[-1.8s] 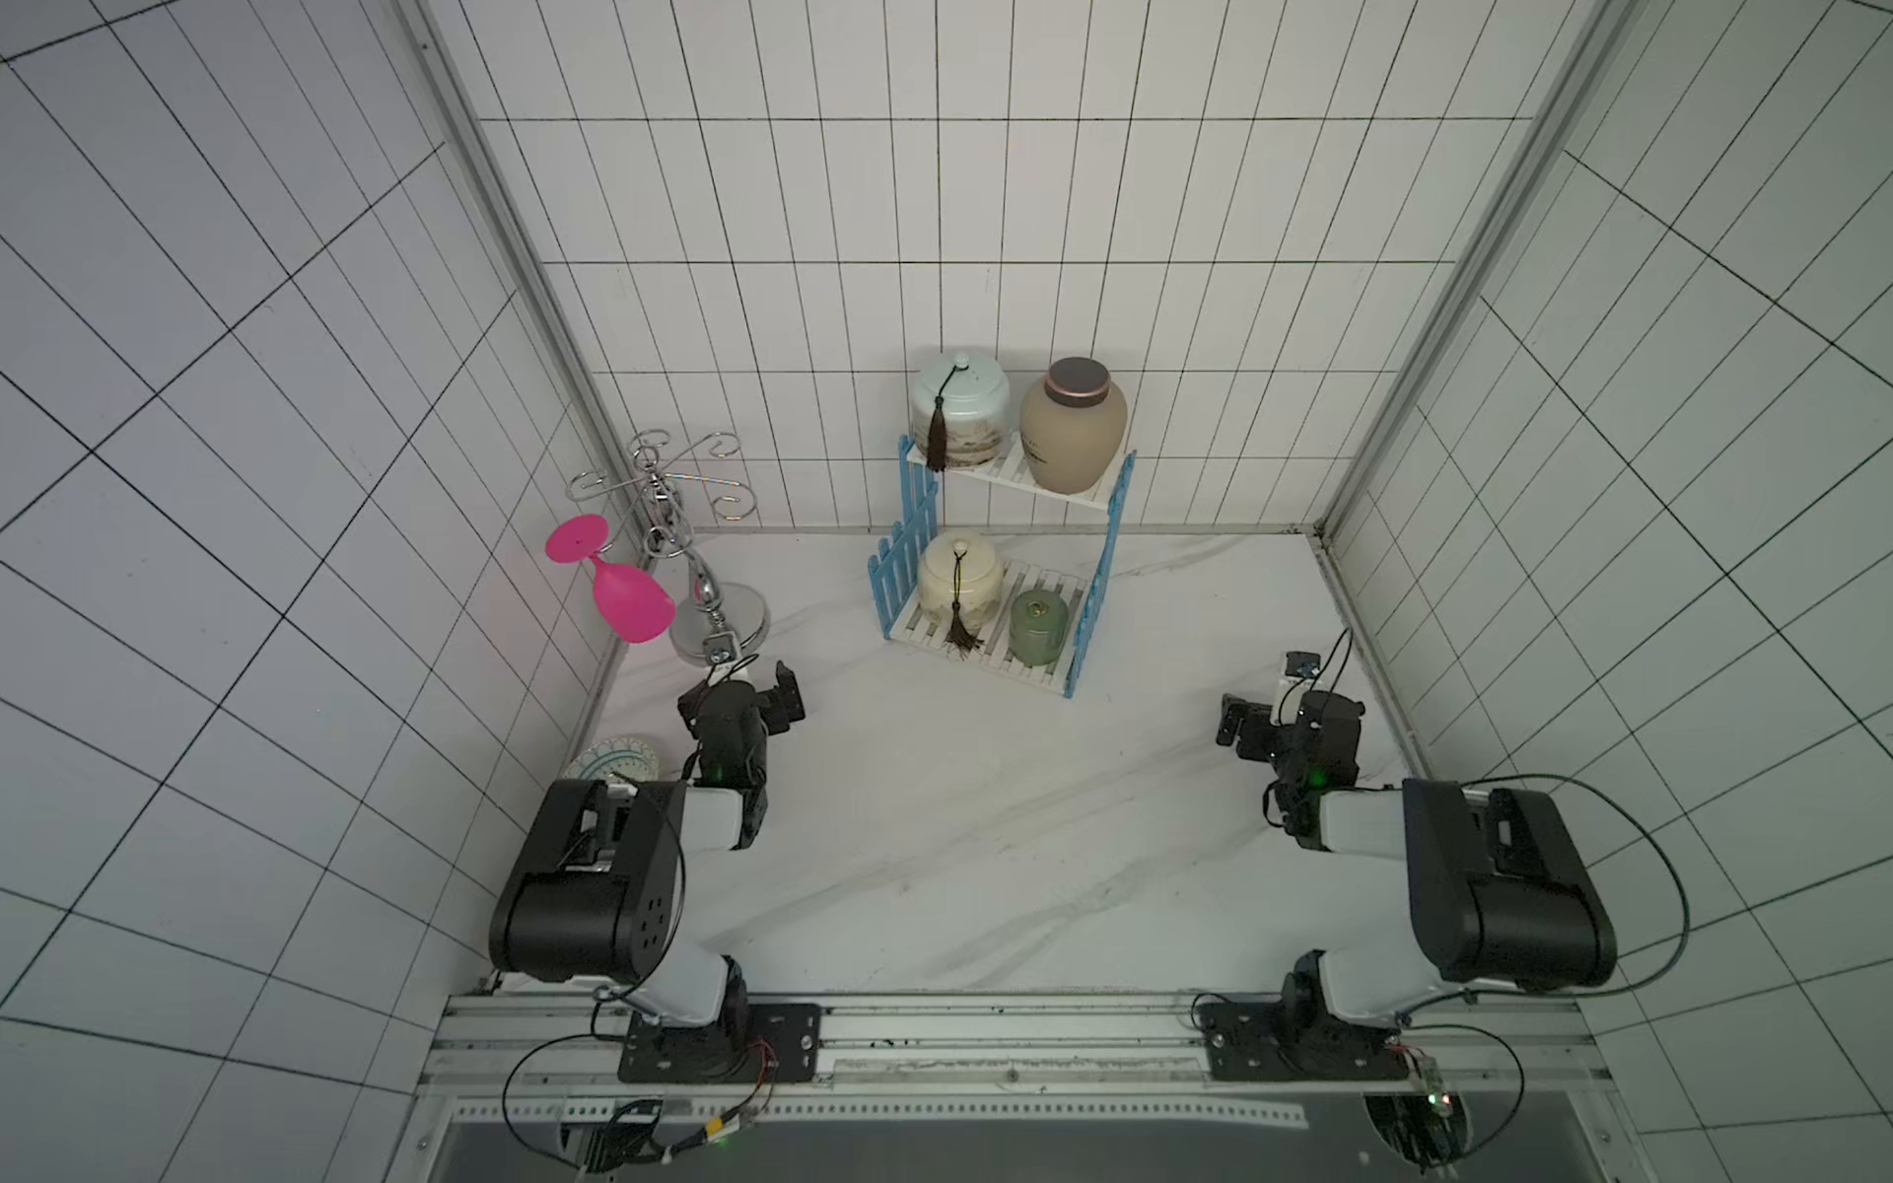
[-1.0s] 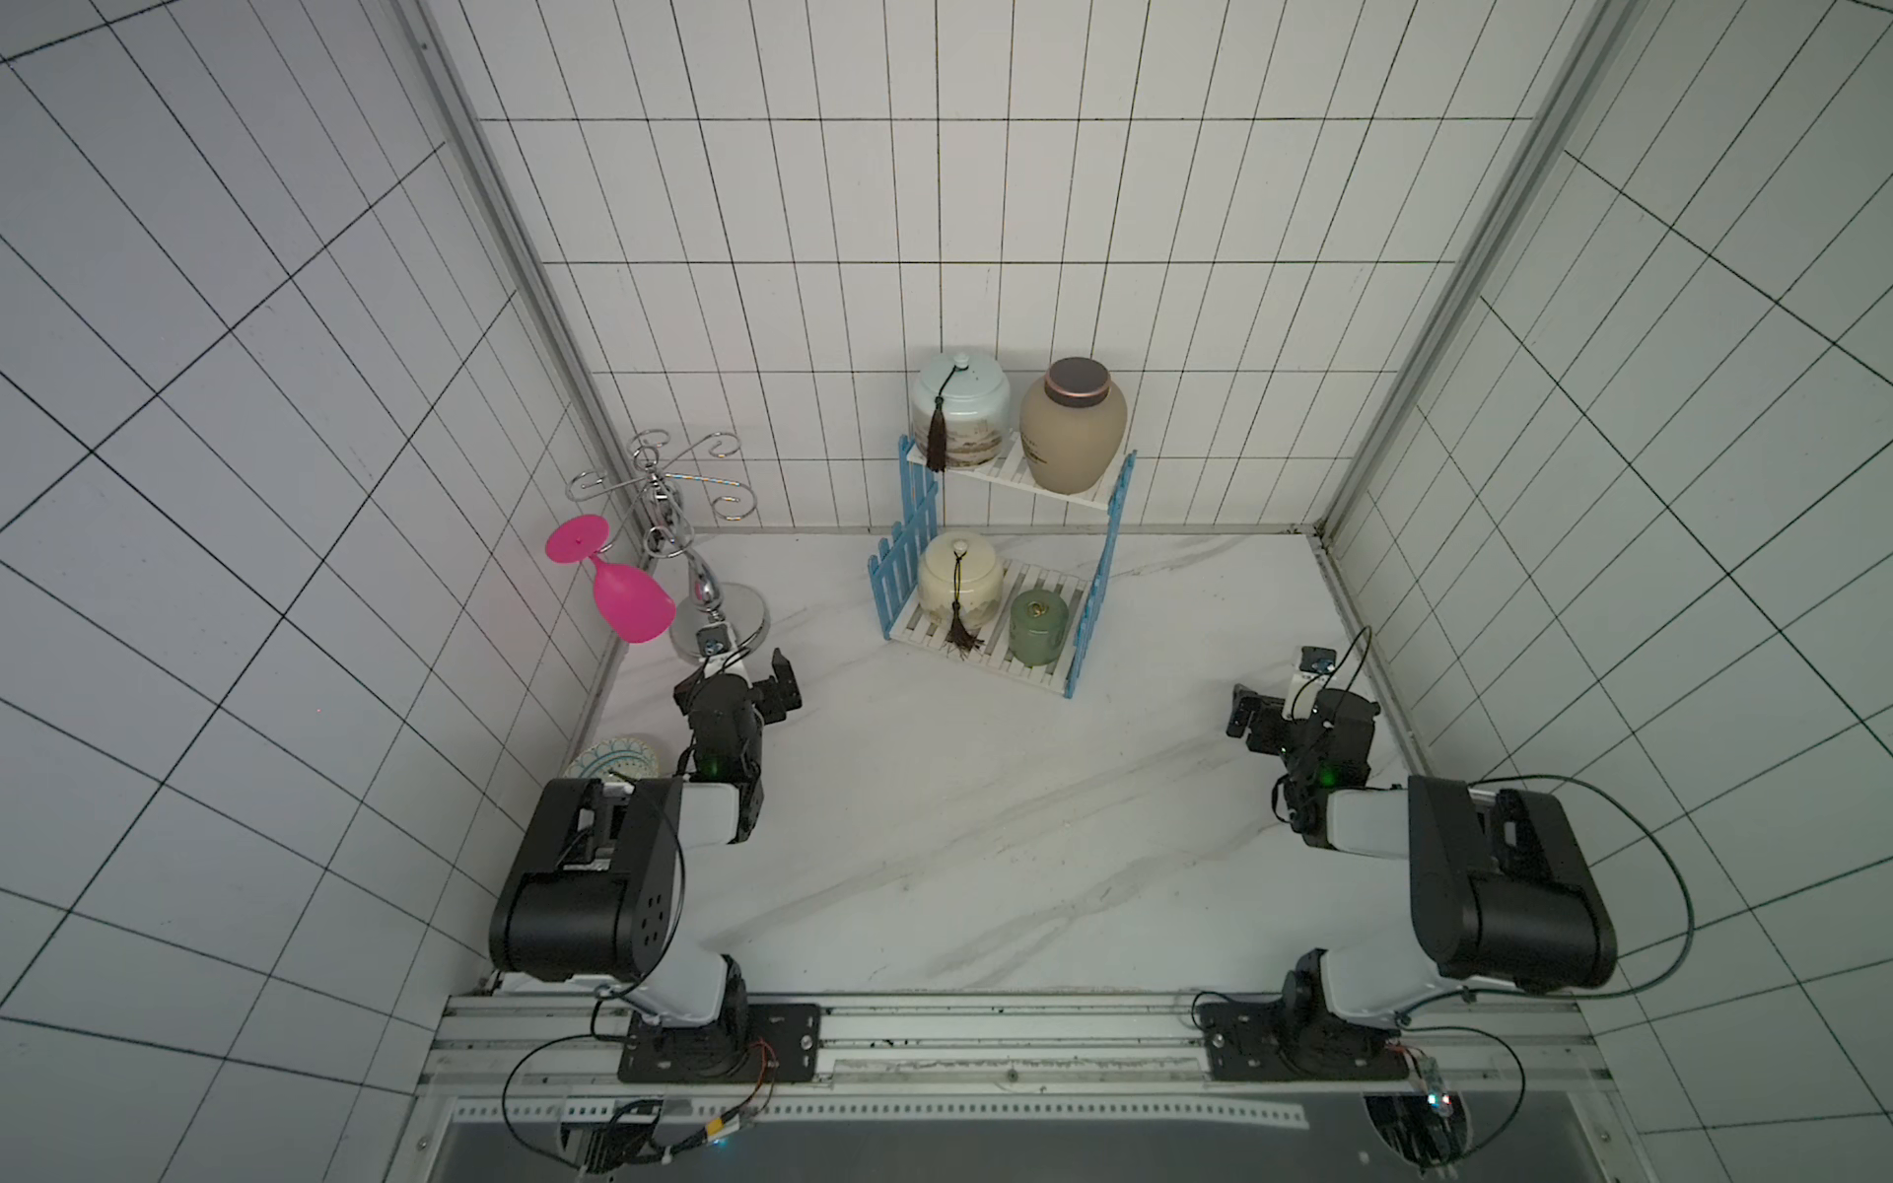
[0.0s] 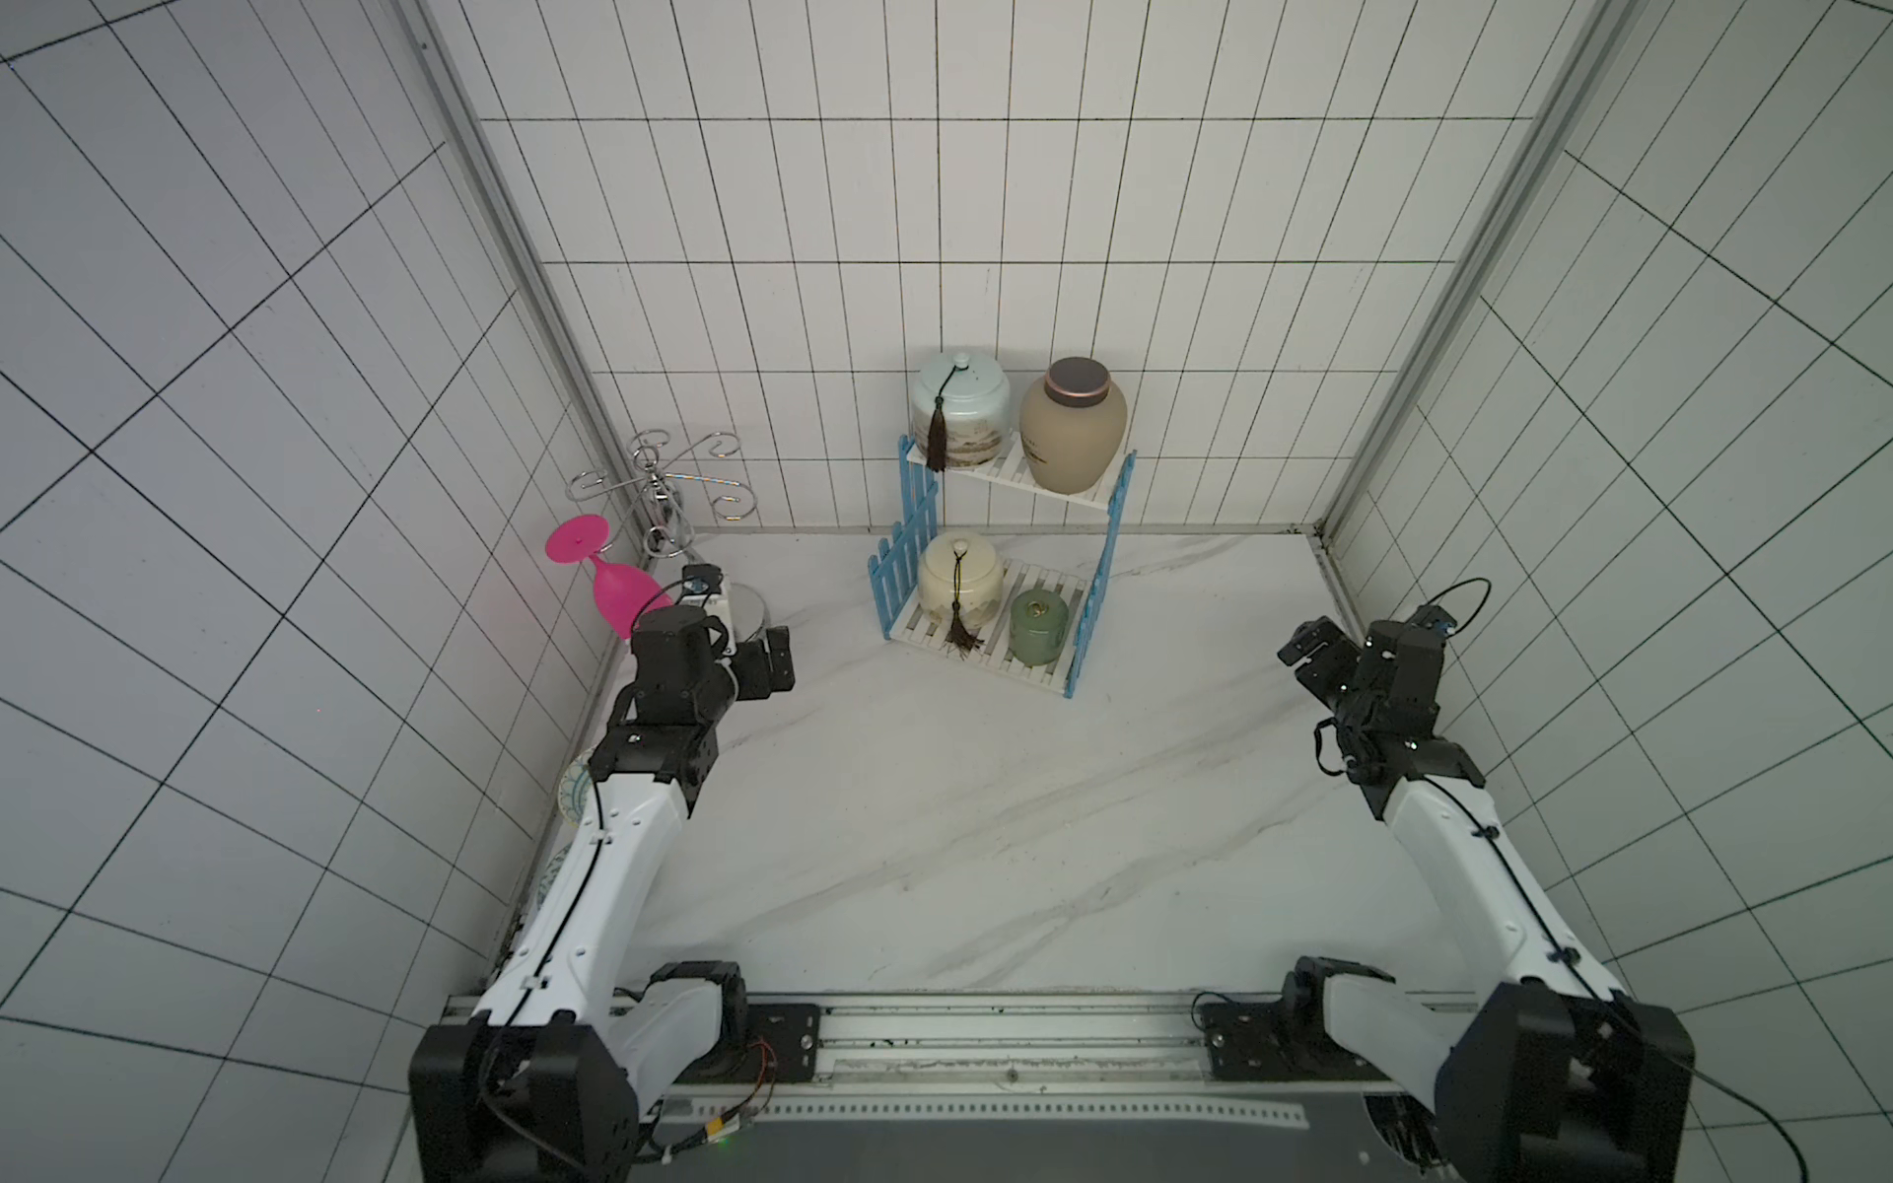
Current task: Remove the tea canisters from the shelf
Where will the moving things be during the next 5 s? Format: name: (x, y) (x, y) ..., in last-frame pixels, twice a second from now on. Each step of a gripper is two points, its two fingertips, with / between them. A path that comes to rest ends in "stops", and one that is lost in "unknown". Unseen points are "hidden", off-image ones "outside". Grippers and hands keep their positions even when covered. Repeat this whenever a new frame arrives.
pale blue tasselled canister: (958, 408) (958, 408) (958, 408) (958, 408) (958, 408) (958, 408) (956, 418) (954, 431) (952, 441) stops
cream tasselled canister: (958, 577) (958, 577) (958, 577) (958, 577) (958, 577) (958, 577) (961, 587) (964, 599) (968, 610) stops
robot's right gripper: (1300, 627)/(1358, 678) (1169, 614)/(1233, 649) (1087, 607)/(1154, 630) (1070, 591)/(1135, 610) (1076, 603)/(1125, 617) (1077, 614)/(1115, 624) (1084, 612)/(1095, 615) (1094, 614)/(1103, 616) stops

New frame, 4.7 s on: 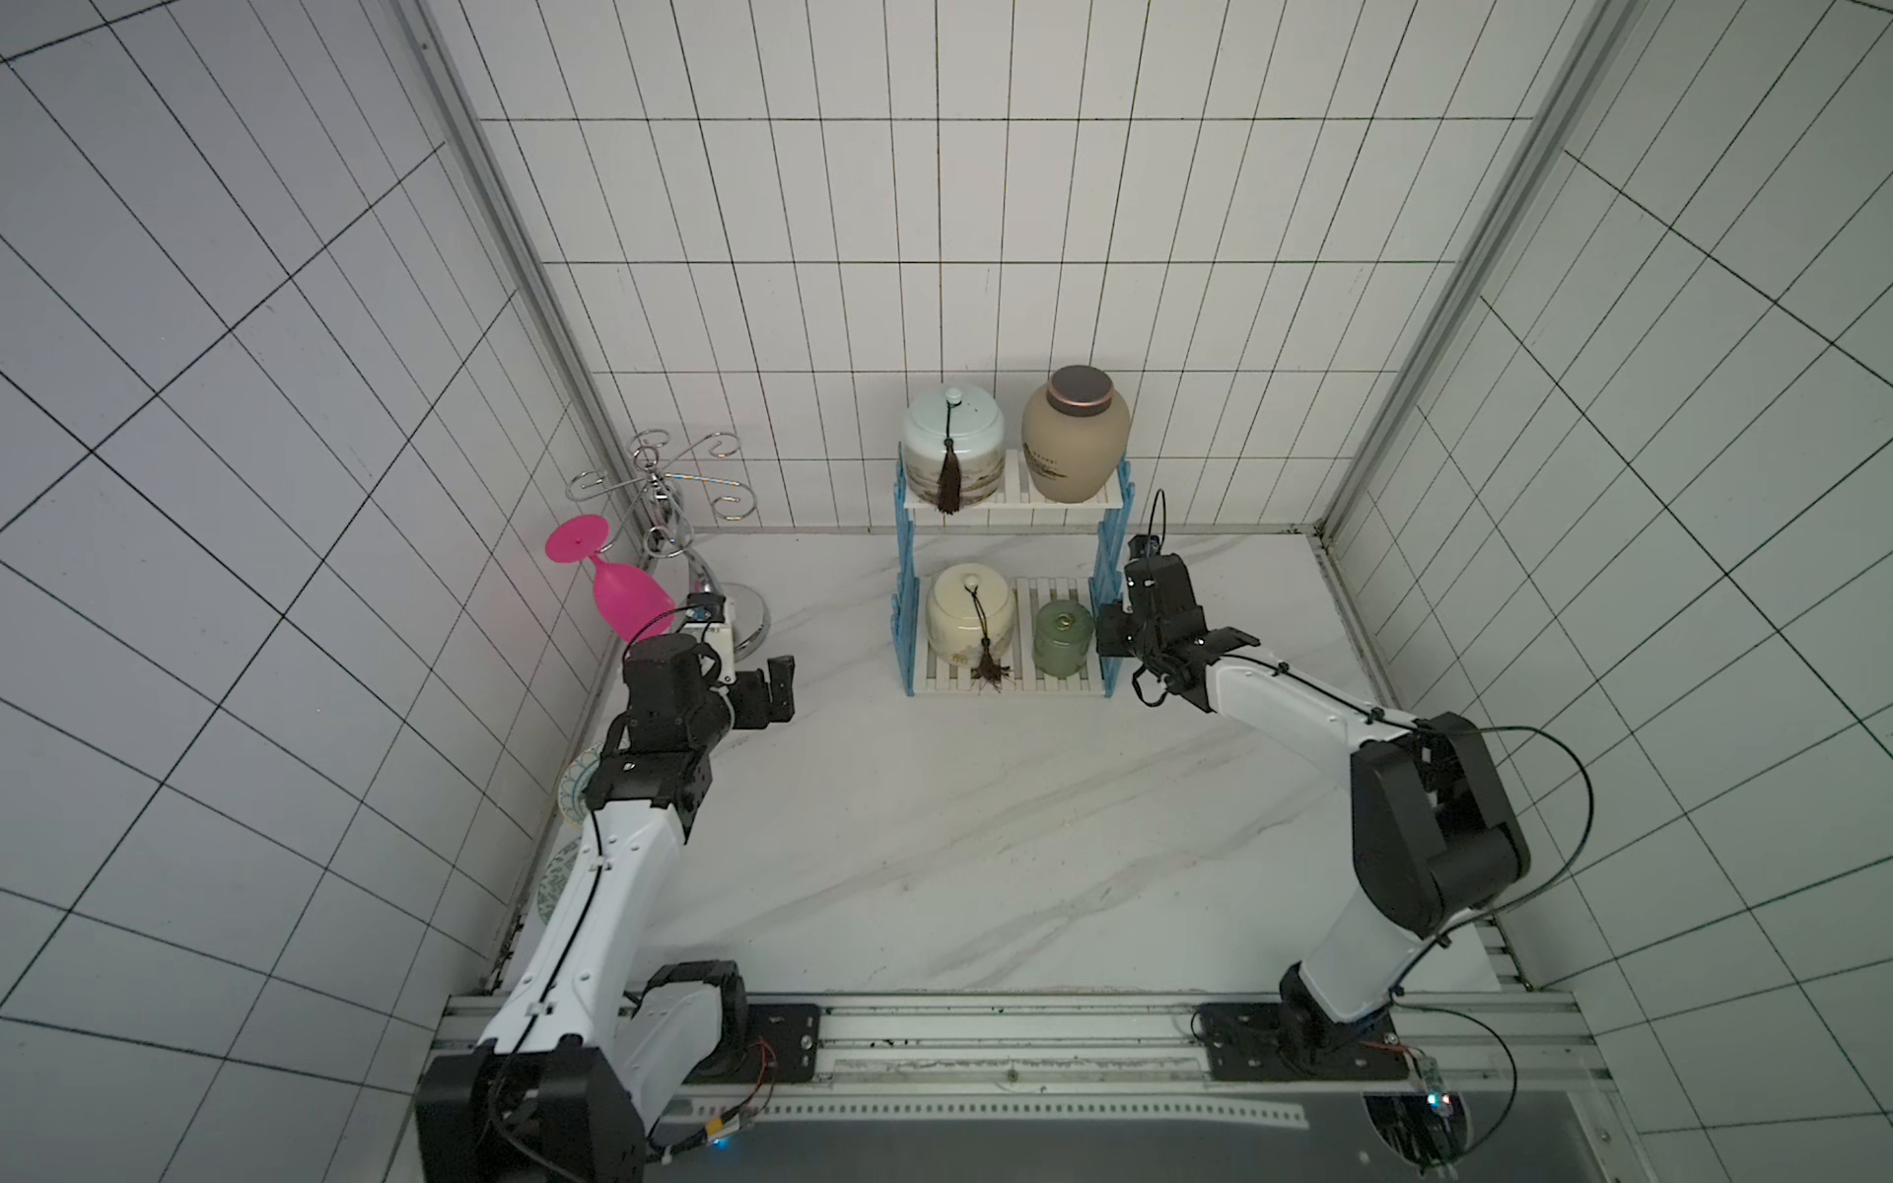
robot's left gripper: (714, 663)/(790, 662) (716, 663)/(792, 663) (717, 663)/(792, 663) (717, 663)/(793, 663) (755, 663)/(824, 678) (801, 620)/(863, 650) (832, 560)/(892, 592) (821, 558)/(880, 580) stops
robot's right gripper: (1108, 614)/(1117, 614) (1108, 615)/(1117, 615) (1109, 620)/(1118, 620) (1107, 626)/(1116, 626) (1096, 620)/(1133, 621) (1108, 551)/(1184, 546) (1097, 476)/(1176, 462) (1065, 417)/(1141, 399) (1044, 385)/(1115, 371) (1042, 396)/(1108, 383) (1049, 398)/(1104, 384)

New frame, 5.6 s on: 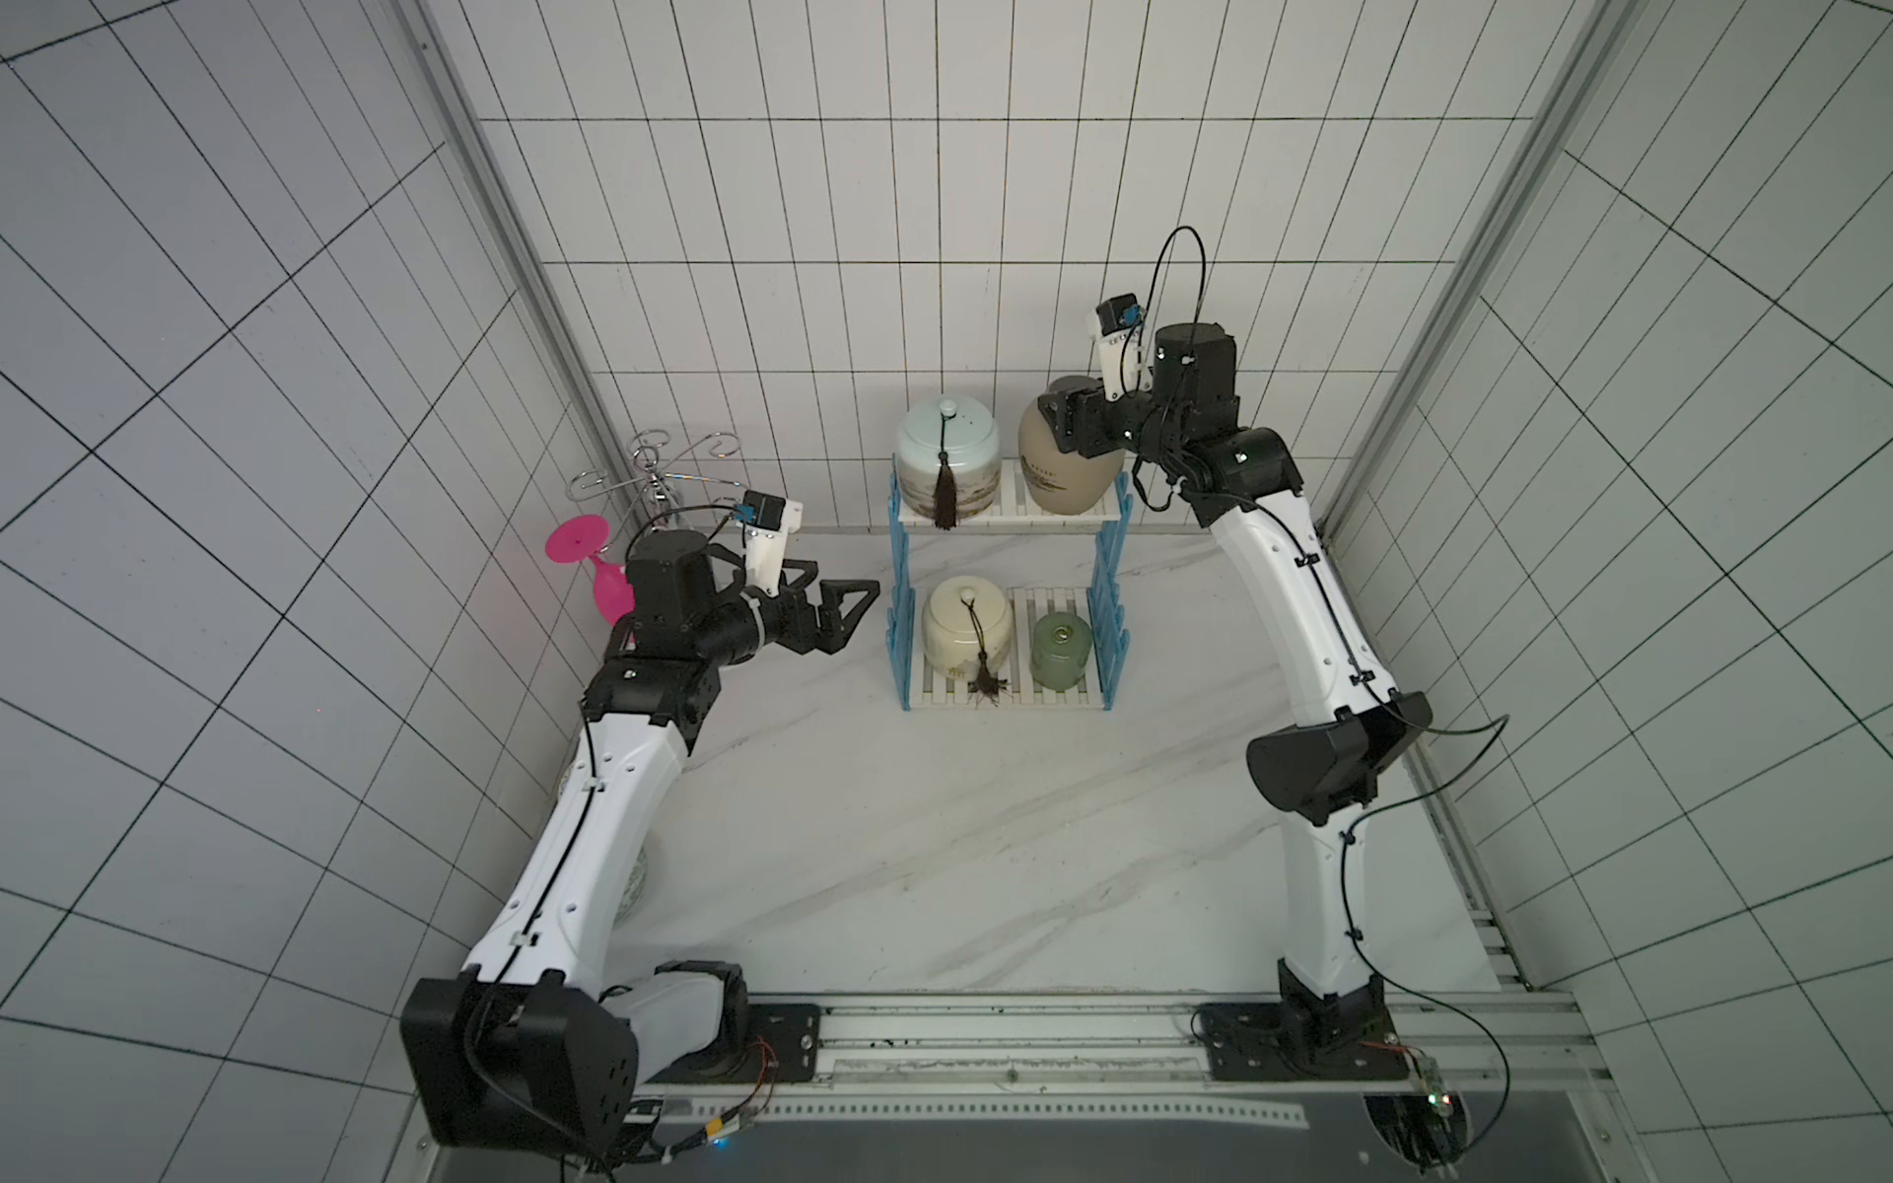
brown tea canister: (1074, 444) (1095, 453) (1117, 462) (1146, 509) (1187, 615) (1190, 714) (1177, 769) (1164, 785) (1172, 792) (1175, 803) (1178, 809)
robot's right gripper: (1047, 398)/(1101, 383) (1048, 405)/(1103, 390) (1072, 398)/(1130, 382) (1118, 455)/(1180, 438) (1170, 569)/(1233, 553) (1172, 677)/(1230, 661) (1151, 737)/(1204, 717) (1136, 764)/(1188, 741) (1141, 770)/(1196, 747) (1149, 779)/(1205, 758) (1150, 781)/(1207, 762)

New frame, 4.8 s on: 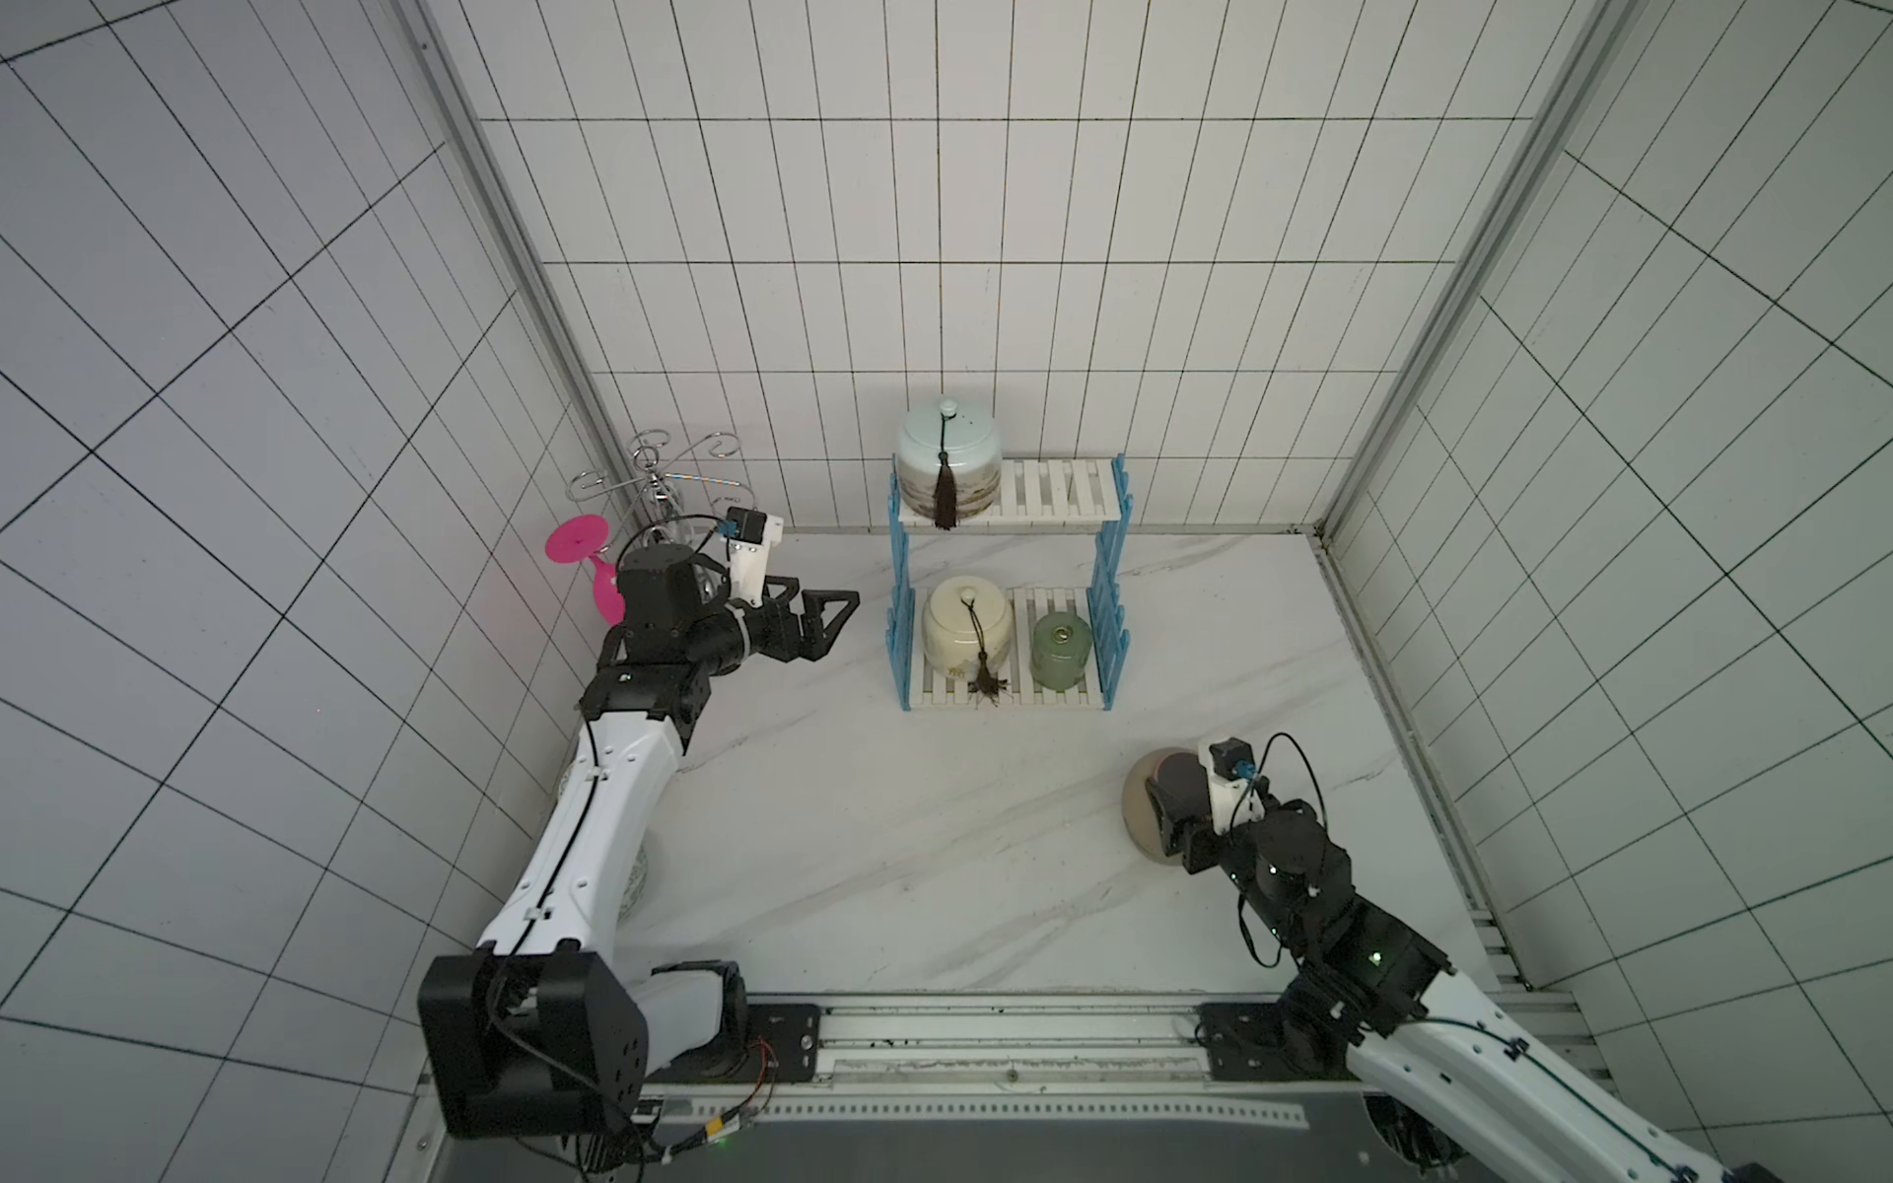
robot's left gripper: (799, 583)/(856, 598) (800, 583)/(856, 598) (800, 583)/(856, 598) (798, 583)/(854, 598) (796, 583)/(852, 597) (816, 514)/(877, 539) (867, 430)/(935, 457) (895, 394)/(955, 413) (926, 389)/(973, 407) (929, 390)/(967, 404) (952, 395)/(966, 401)
robot's right gripper: (1149, 782)/(1205, 762) (1151, 784)/(1213, 765) (1152, 764)/(1229, 744) (1160, 732)/(1241, 710) (1216, 707)/(1298, 701) (1220, 712)/(1301, 697) (1208, 714)/(1287, 694) stops

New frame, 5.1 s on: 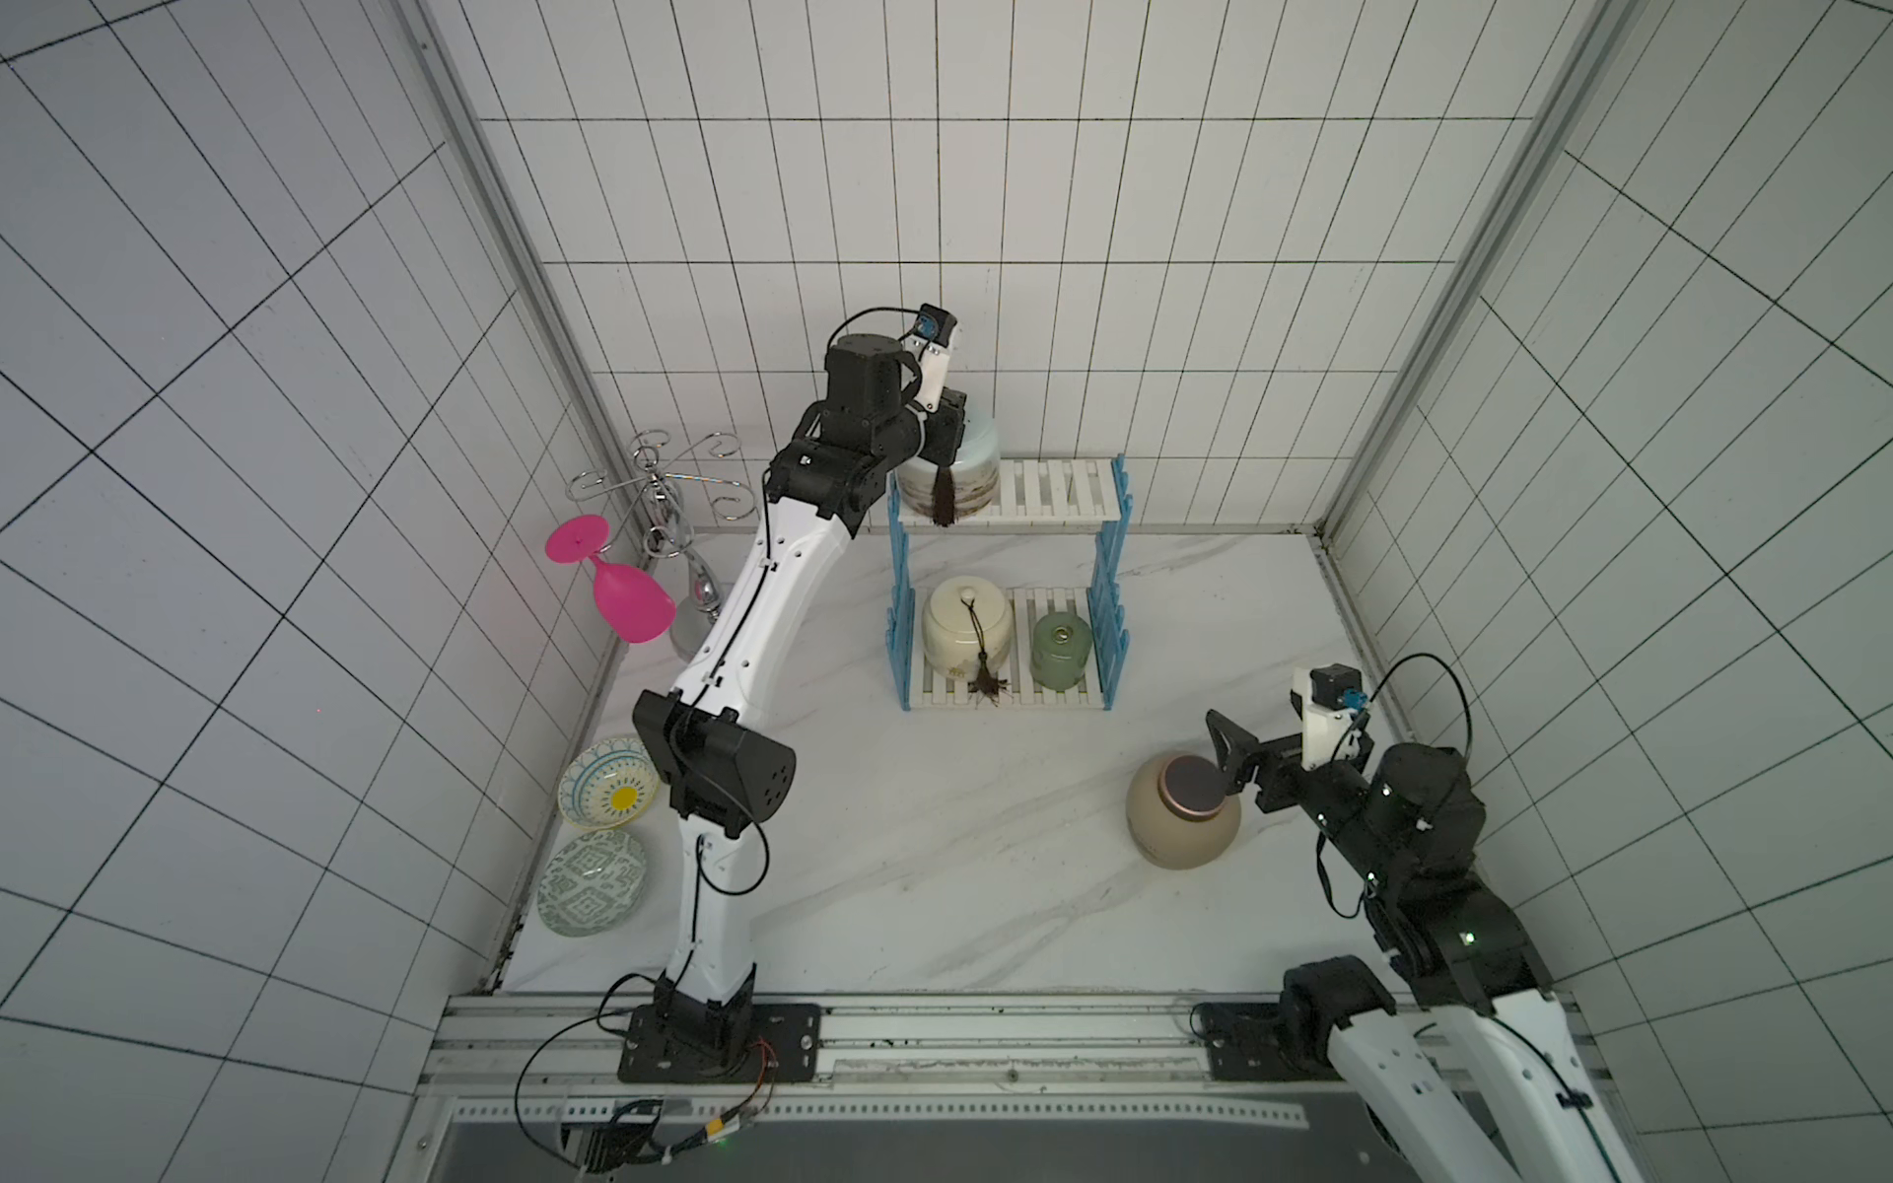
pale blue tasselled canister: (946, 458) (945, 464) (943, 473) (941, 488) (957, 522) (985, 596) (1003, 678) (1022, 745) (1040, 772) (1045, 786) (1041, 798)
robot's left gripper: (954, 396)/(965, 400) (951, 398)/(963, 403) (948, 410)/(960, 415) (946, 423)/(958, 428) (971, 447)/(981, 453) (1005, 524)/(1012, 531) (1028, 615)/(1032, 624) (1064, 716)/(1066, 726) (1076, 731)/(1077, 741) (1076, 750)/(1076, 760) (1079, 752)/(1079, 763)

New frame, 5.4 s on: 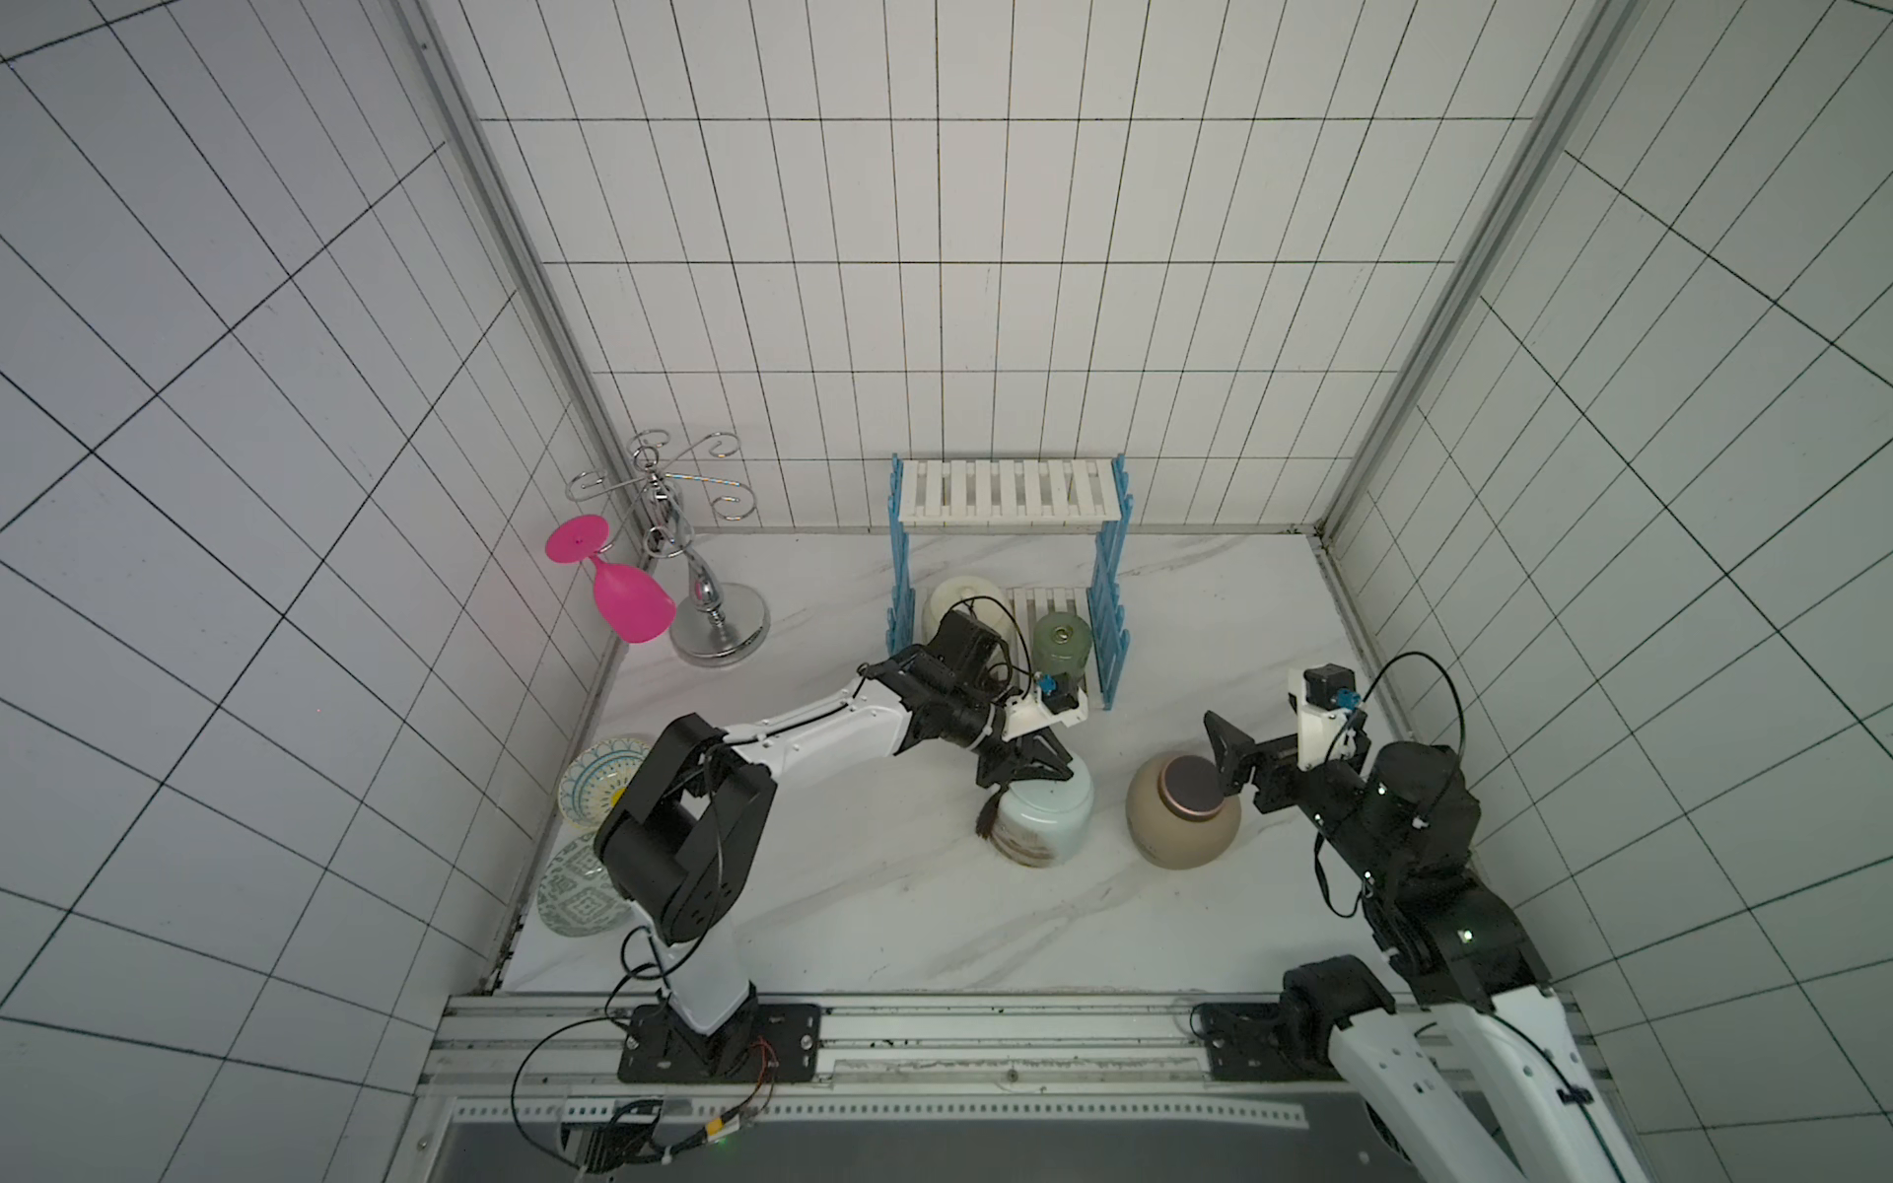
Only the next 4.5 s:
robot's left gripper: (1070, 764)/(1070, 778) (1072, 769)/(1072, 798) (1072, 700)/(1078, 766) (971, 659)/(997, 730) (872, 672)/(920, 728) (803, 699)/(862, 734) (792, 686)/(854, 715) stops
robot's right gripper: (1204, 717)/(1283, 695) (1204, 717)/(1283, 695) (1203, 717)/(1282, 696) (1192, 711)/(1269, 692) (1152, 669)/(1226, 650) (1074, 639)/(1143, 614) (1031, 645)/(1096, 615) stops

